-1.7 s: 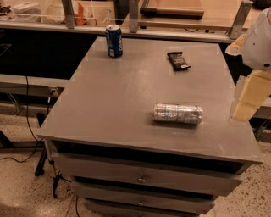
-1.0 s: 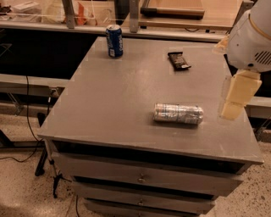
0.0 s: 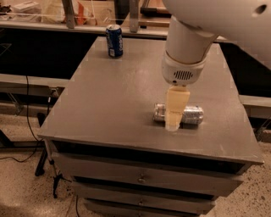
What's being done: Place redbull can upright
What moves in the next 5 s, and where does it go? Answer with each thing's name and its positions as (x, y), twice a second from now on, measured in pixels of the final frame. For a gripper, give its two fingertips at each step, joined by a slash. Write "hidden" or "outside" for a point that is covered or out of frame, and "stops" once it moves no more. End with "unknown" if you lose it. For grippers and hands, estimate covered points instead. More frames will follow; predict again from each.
silver Red Bull can: (178, 114) (178, 114) (178, 114) (178, 114) (178, 114) (178, 113) (177, 108) (177, 100) (180, 86) (181, 80) (184, 78)
robot gripper with yellow fingers: (171, 129)/(171, 103) (167, 130)/(167, 101) (162, 131)/(163, 100) (163, 132)/(165, 100) (165, 133)/(167, 100) (164, 124)/(167, 103) (163, 117)/(166, 100) (163, 108)/(166, 91) (167, 92)/(169, 75) (171, 83)/(174, 66) (174, 78)/(178, 61)

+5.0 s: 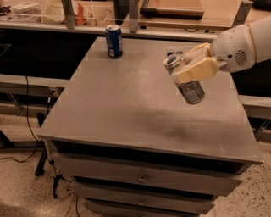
silver Red Bull can: (184, 78) (182, 81) (182, 81) (182, 79) (183, 77) (186, 77) (187, 79) (188, 82) (187, 85) (187, 86) (186, 87)
robot gripper with yellow fingers: (174, 78)/(178, 61) (174, 78)/(178, 63) (174, 78)/(178, 63) (175, 77)/(180, 62) (177, 76)/(181, 61) (179, 77)/(184, 62) (181, 80)/(185, 65) (182, 83)/(186, 68) (181, 85)/(185, 70) stops

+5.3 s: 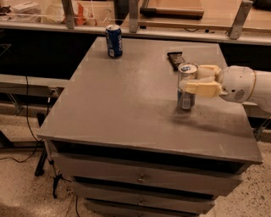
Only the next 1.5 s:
robot gripper with yellow fingers: (182, 85)/(186, 72) (183, 91)/(189, 67) (189, 100)/(196, 61) (193, 103)/(200, 60)

